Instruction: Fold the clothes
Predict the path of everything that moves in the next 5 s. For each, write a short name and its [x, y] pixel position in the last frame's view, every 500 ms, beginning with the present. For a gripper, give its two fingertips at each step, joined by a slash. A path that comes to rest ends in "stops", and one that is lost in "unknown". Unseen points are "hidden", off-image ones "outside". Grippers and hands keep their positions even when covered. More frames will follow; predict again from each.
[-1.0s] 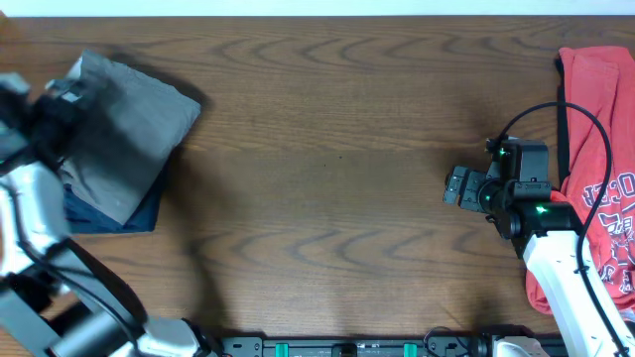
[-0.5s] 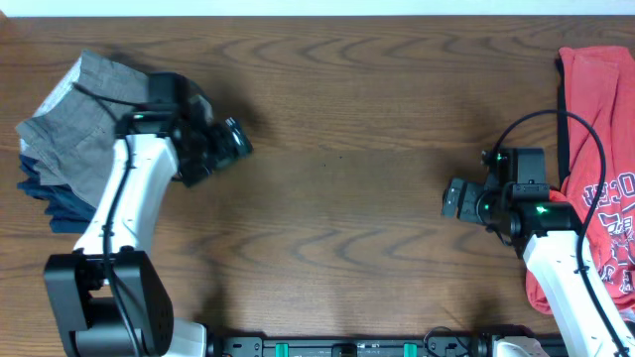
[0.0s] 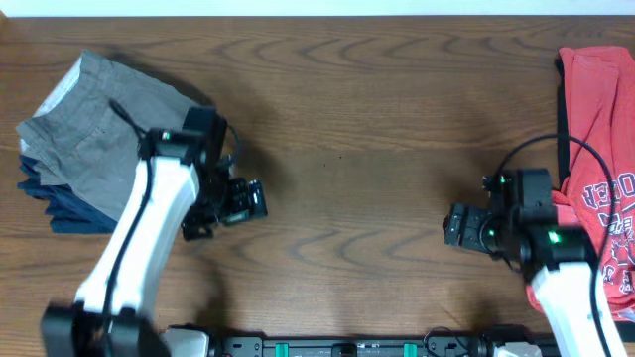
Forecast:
robot's left gripper: [213, 234]/[262, 219] [185, 217]/[238, 210] [177, 225]/[231, 217] [177, 225]/[231, 217] [177, 225]/[231, 217] [177, 225]/[231, 217] [177, 225]/[231, 217] [177, 225]/[231, 217] [156, 244]/[209, 228] [159, 224]/[205, 208] [163, 208]/[209, 195]
robot's right gripper: [445, 222]/[490, 232] [468, 215]/[520, 226] [467, 229]/[519, 241] [470, 236]/[523, 246] [465, 203]/[522, 200] [454, 201]/[509, 196] stops

